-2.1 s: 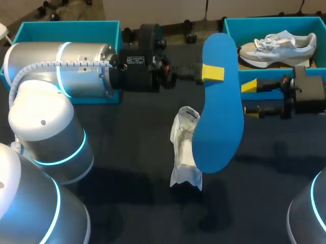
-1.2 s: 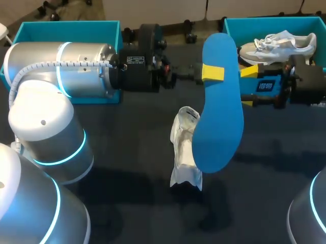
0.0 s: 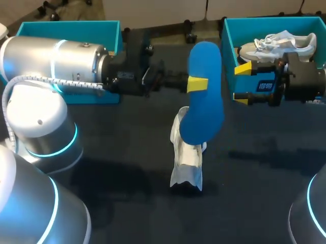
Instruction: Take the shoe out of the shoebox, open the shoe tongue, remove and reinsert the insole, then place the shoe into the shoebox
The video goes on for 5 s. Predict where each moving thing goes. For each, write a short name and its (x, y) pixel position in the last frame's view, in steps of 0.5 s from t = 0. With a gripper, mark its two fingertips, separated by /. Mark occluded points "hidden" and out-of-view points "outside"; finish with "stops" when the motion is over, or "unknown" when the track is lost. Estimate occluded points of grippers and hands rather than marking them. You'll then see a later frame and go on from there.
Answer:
blue and black insole: (203, 96) (196, 88) (188, 81) (182, 90) (179, 94) (177, 97) (175, 100) (185, 98) (196, 95) (202, 94) (206, 94)
robot's left gripper: (206, 82)/(206, 83) (193, 79)/(192, 80) (193, 78)/(193, 80) (185, 86)/(185, 88) (179, 107)/(179, 109) (178, 113)/(178, 114) (178, 113)/(178, 113) (187, 108)/(187, 109) (201, 108)/(201, 109) (206, 107)/(205, 108) (202, 102)/(197, 109)
robot's right gripper: (234, 73)/(234, 96) (235, 73)/(234, 95) (234, 73)/(234, 95) (234, 73)/(233, 95) (234, 73)/(233, 95) (234, 73)/(233, 95) (229, 75)/(228, 97) (211, 76)/(212, 95) (203, 81)/(203, 91) (202, 85)/(202, 87) (206, 88)/(206, 89)

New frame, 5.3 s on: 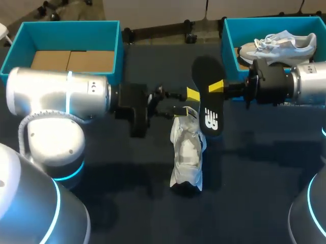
blue and black insole: (209, 94) (209, 100) (208, 106) (206, 109) (205, 110) (205, 110) (204, 111) (204, 112) (204, 112) (205, 112) (210, 112)
robot's left gripper: (199, 98)/(188, 112) (199, 86)/(181, 104) (203, 86)/(181, 103) (207, 79)/(180, 96) (212, 76)/(181, 89) (207, 76)/(176, 88) (212, 68)/(180, 76) (217, 62)/(186, 68) (221, 60)/(190, 66) (223, 56)/(191, 65) (212, 55)/(181, 68)
robot's right gripper: (209, 91)/(209, 92) (209, 97)/(209, 98) (207, 101)/(207, 102) (205, 105)/(205, 106) (204, 107)/(205, 108) (204, 107)/(204, 108) (203, 108)/(203, 109) (202, 108)/(202, 109) (203, 108)/(203, 108) (204, 107)/(204, 108) (208, 107)/(208, 108)

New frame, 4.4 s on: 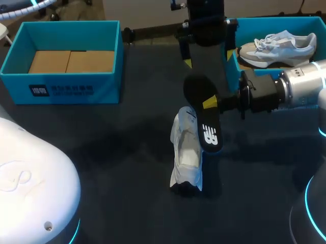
blue and black insole: (204, 112) (209, 112) (213, 111) (216, 109) (217, 105) (215, 101) (209, 98) (204, 98) (204, 99) (203, 101) (202, 103)
robot's left gripper: (225, 57)/(193, 65) (214, 55)/(183, 68) (202, 60)/(173, 76) (191, 66)/(169, 85) (184, 69)/(168, 91) (182, 68)/(171, 91) (185, 70)/(179, 94) (194, 77)/(192, 88) (204, 79)/(203, 87) (207, 83)/(206, 85) (207, 85)/(207, 87)
robot's right gripper: (203, 107)/(203, 108) (208, 107)/(208, 108) (212, 106)/(212, 107) (216, 105)/(217, 105) (217, 100)/(218, 100) (215, 95)/(215, 96) (209, 93)/(209, 94) (204, 92)/(204, 93) (201, 91)/(201, 92) (202, 92)/(202, 93) (205, 90)/(206, 101)

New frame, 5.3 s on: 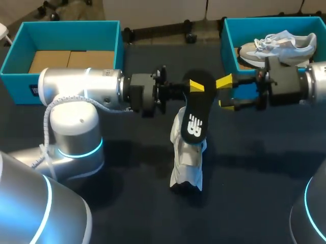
blue and black insole: (197, 106) (194, 107) (194, 107) (188, 108) (177, 108) (173, 113) (170, 117) (169, 121) (170, 124) (171, 126) (173, 130)
robot's left gripper: (203, 90)/(203, 92) (199, 91)/(199, 93) (199, 91)/(199, 93) (196, 95)/(196, 97) (189, 100)/(189, 102) (184, 107)/(184, 109) (181, 113)/(181, 116) (180, 120)/(180, 122) (181, 122)/(181, 124) (183, 124)/(183, 126) (184, 126)/(184, 128)
robot's right gripper: (217, 87)/(220, 103) (227, 90)/(232, 103) (227, 90)/(232, 103) (228, 101)/(231, 101) (229, 100)/(232, 98) (230, 119)/(233, 102) (226, 131)/(232, 110) (225, 137)/(228, 111) (220, 142)/(222, 114) (223, 150)/(221, 120) (220, 153)/(219, 124)

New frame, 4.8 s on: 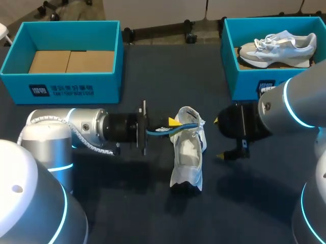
blue and black insole: (173, 129) (174, 132) (175, 134) (176, 142) (179, 149) (182, 153) (184, 156) (185, 158) (185, 156) (185, 154) (188, 153)
robot's left gripper: (184, 126)/(184, 128) (184, 126)/(184, 128) (185, 131)/(185, 133) (184, 141)/(184, 143) (187, 147)/(186, 149) (191, 151)/(191, 153) (192, 156)/(191, 158) (190, 157)/(190, 159) (189, 156)/(189, 158) (188, 154)/(188, 156) (189, 152)/(189, 154)

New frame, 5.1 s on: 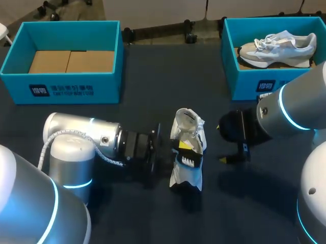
blue and black insole: (188, 154) (187, 158) (188, 158) (189, 154) (190, 151) (188, 153) (189, 150) (190, 148) (190, 148) (190, 147) (191, 145)
robot's left gripper: (190, 150)/(190, 155) (192, 149)/(190, 158) (187, 157)/(187, 159) (186, 156)/(186, 158) (189, 149)/(188, 156) (188, 150)/(186, 160) (186, 158)/(186, 159) (186, 152)/(186, 153) (187, 151)/(186, 158) (186, 156)/(185, 157) (188, 149)/(187, 155)

